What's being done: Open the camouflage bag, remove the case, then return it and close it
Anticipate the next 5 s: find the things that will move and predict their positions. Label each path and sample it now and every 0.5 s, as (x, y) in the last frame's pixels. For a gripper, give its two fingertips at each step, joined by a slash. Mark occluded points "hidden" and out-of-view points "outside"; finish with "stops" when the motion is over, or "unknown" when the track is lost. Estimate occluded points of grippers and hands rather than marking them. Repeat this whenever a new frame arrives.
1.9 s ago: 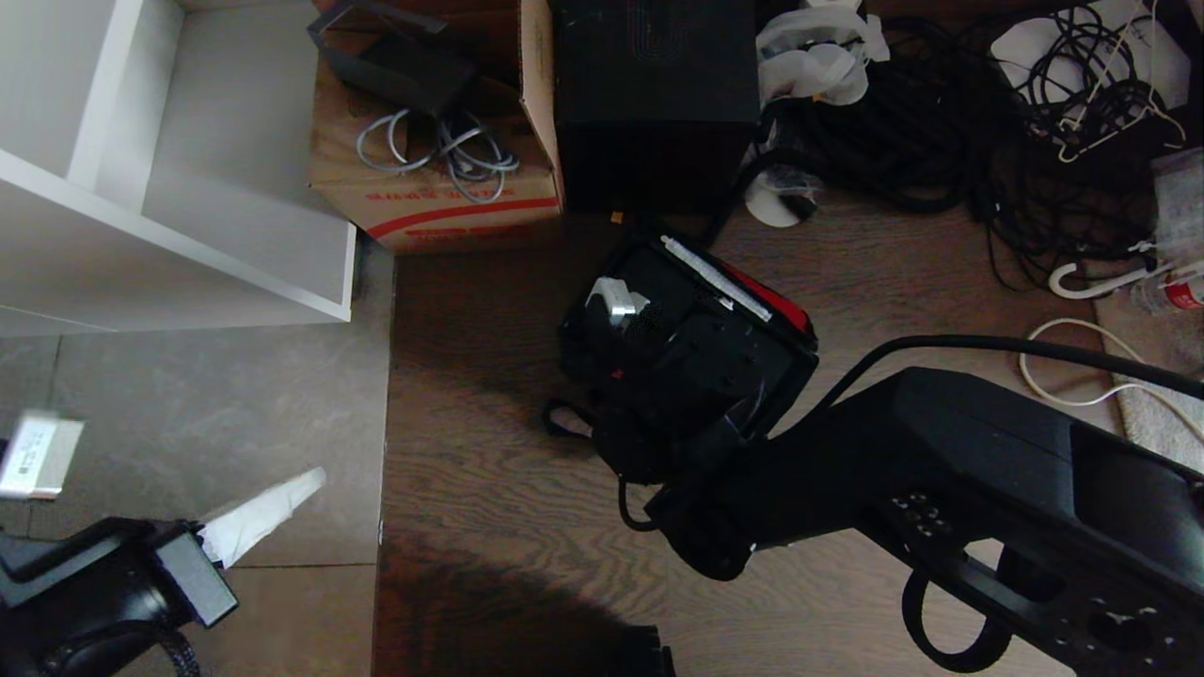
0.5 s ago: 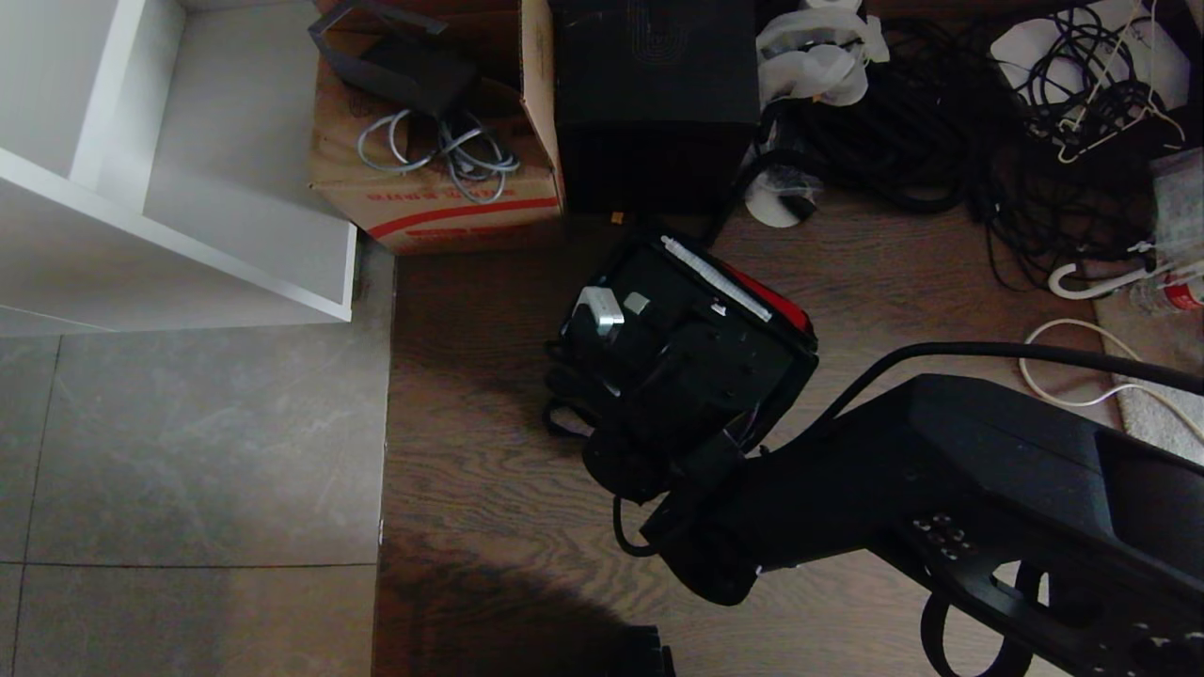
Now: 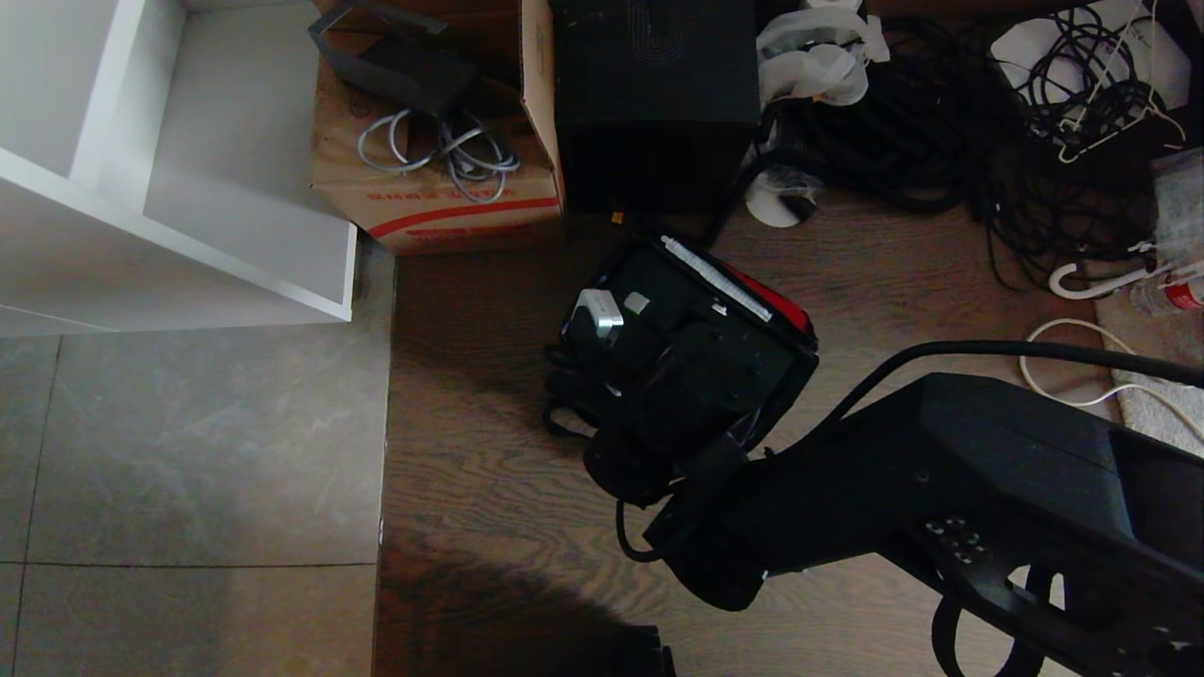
right gripper: (711, 305)/(720, 308) (712, 302)/(721, 306) (713, 299)/(722, 303) (718, 315)/(728, 319) (724, 334)/(735, 338) (729, 352)/(741, 356) (721, 360)/(731, 364) (702, 344)/(711, 347) (661, 322)/(671, 323) (648, 303)/(657, 304) (665, 280)/(674, 281)

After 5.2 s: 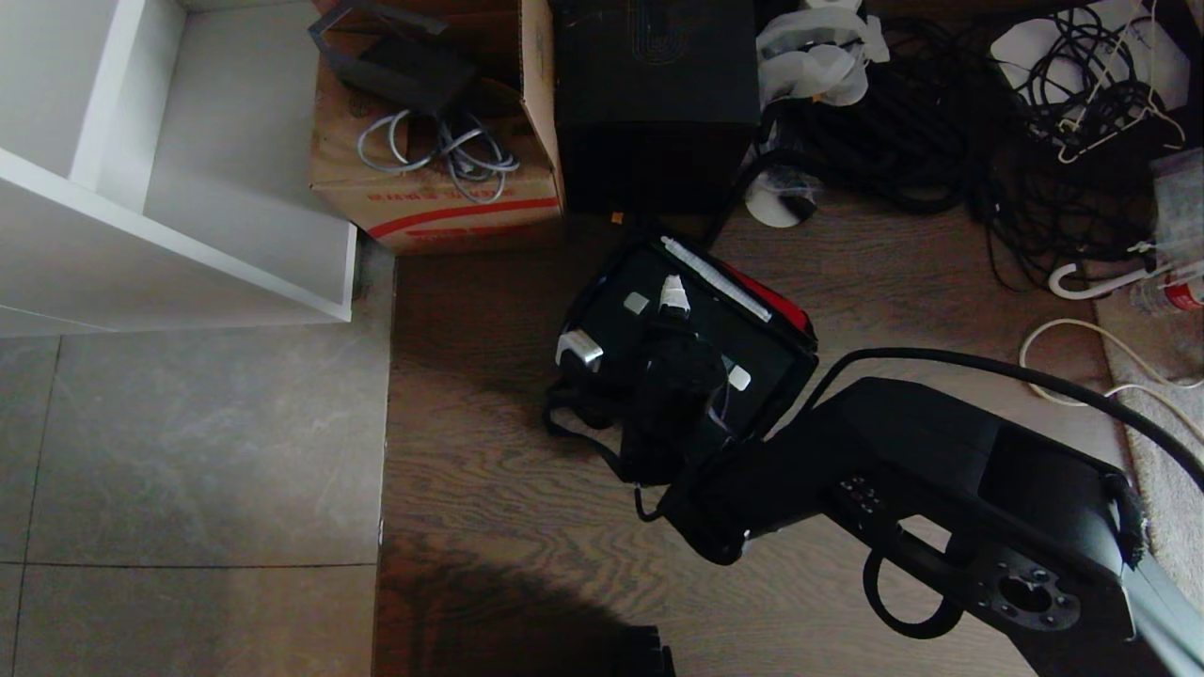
dark fabric bag with red panel: (687, 348) (687, 348) (689, 346) (691, 344) (698, 342) (704, 340) (709, 339) (709, 342) (709, 348) (708, 355) (708, 362)
black case with handle: (683, 352) (683, 352) (685, 350) (687, 348) (694, 345) (700, 342) (705, 341) (705, 344) (705, 352) (704, 366) (703, 380)
right gripper: (668, 276)/(677, 276) (680, 291)/(690, 292) (700, 285)/(709, 287) (719, 278)/(729, 280) (727, 279)/(736, 282) (734, 280)/(743, 283) (739, 283)/(749, 286) (740, 288)/(749, 291) (738, 299)/(747, 302) (726, 326)/(735, 329) (714, 352)/(723, 356)

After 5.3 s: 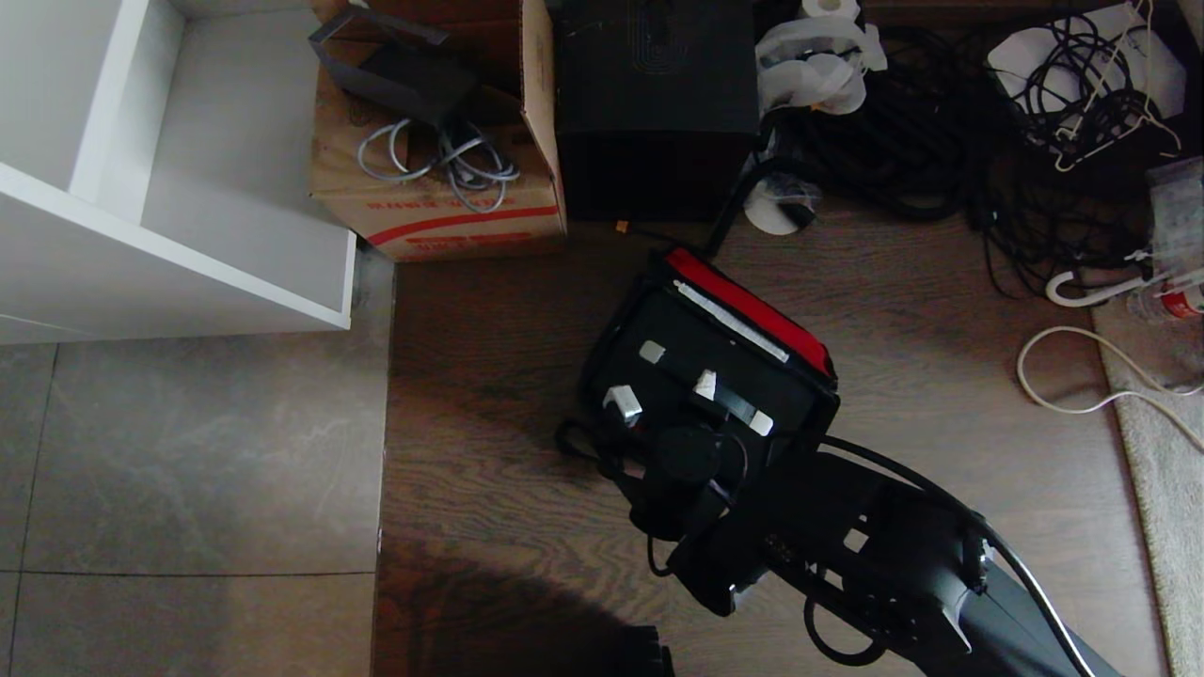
dark fabric bag with red panel: (707, 367) (708, 369) (716, 358) (727, 345) (731, 348) (734, 350) (736, 352) (736, 353) (737, 351) (737, 345) (736, 339)
black case with handle: (702, 389) (703, 394) (713, 375) (725, 353) (728, 356) (731, 359) (732, 362) (732, 362) (734, 360) (733, 354) (732, 348)
right gripper: (705, 370)/(715, 374) (708, 374)/(718, 378) (721, 349)/(730, 353) (736, 321)/(745, 325) (741, 327)/(750, 331) (746, 332)/(756, 336) (739, 342)/(748, 345) (731, 354)/(741, 357) (745, 360)/(754, 366) (742, 370)/(751, 376) (739, 379)/(747, 386)

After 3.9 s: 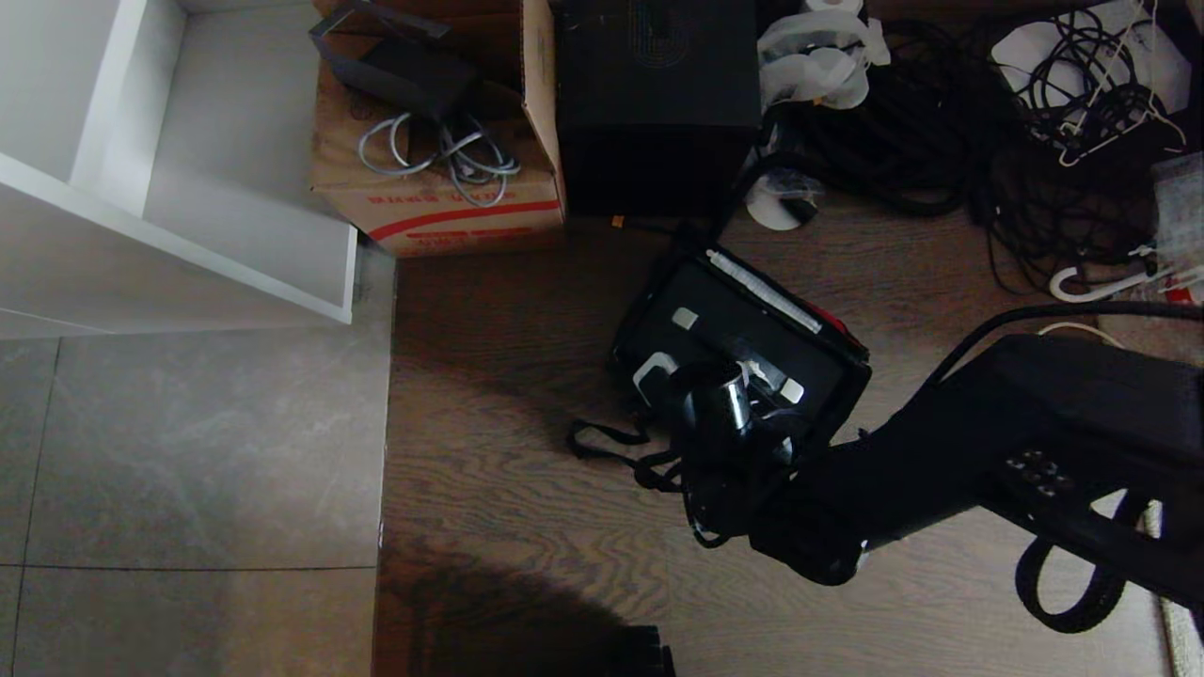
dark fabric bag with red panel: (737, 352) (737, 346) (736, 340) (736, 333) stops
black case with handle: (734, 361) (733, 355) (732, 349) (731, 342) stops
right gripper: (745, 359)/(754, 365) (742, 369)/(751, 375) (740, 378)/(748, 385) (737, 385)/(745, 393) (736, 381)/(744, 388) (740, 347)/(749, 354) (689, 373)/(695, 382) (615, 419)/(618, 433) (683, 403)/(689, 414) (748, 369)/(756, 376) (760, 346)/(769, 353)

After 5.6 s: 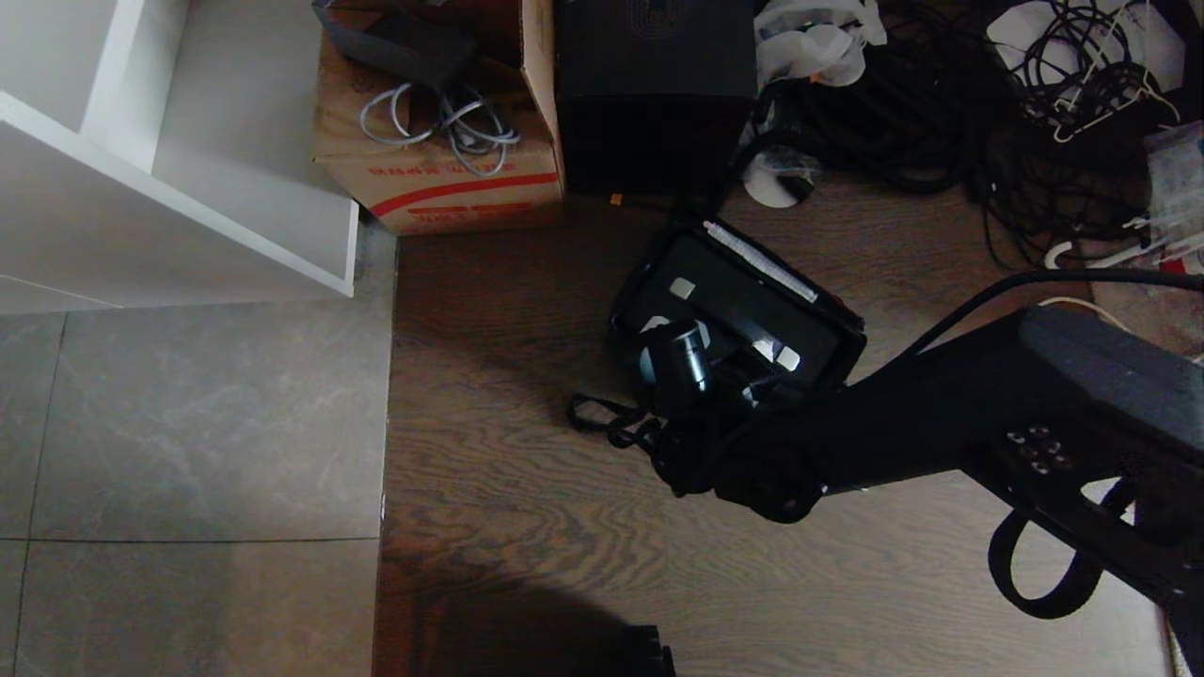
black case with handle: (730, 335) (730, 335) (730, 335) (730, 335) (730, 335) (730, 335) (730, 335) (733, 330) (741, 321) (747, 312) (748, 312)
right gripper: (745, 354)/(752, 361) (729, 348)/(736, 356) (726, 345)/(734, 352) (724, 330)/(737, 338) (717, 332)/(762, 299) (710, 335)/(769, 282) (709, 338)/(774, 282) (720, 328)/(787, 269) (733, 314)/(801, 253) (742, 307)/(807, 249) (746, 309)/(803, 255)

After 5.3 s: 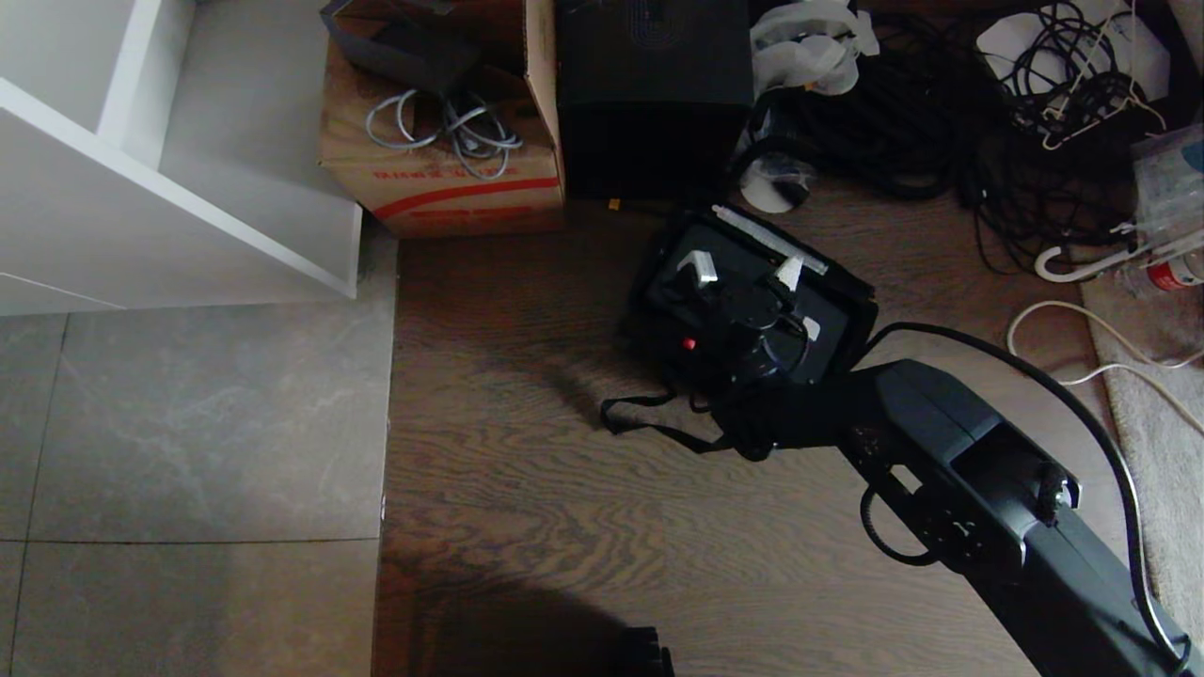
black case with handle: (749, 312) (749, 319) (747, 326) (735, 323) (745, 295) (762, 278) (782, 259) (813, 238) (875, 216) (951, 206) (1020, 203)
right gripper: (749, 310)/(800, 259) (753, 314)/(785, 282) (754, 319)/(770, 303) (743, 319)/(754, 308) (762, 291)/(773, 282) (782, 270)/(793, 261) (803, 249)/(814, 240) (837, 220)/(848, 210) (904, 187)/(916, 178) (985, 169)/(996, 159) (1057, 160)/(1069, 150)

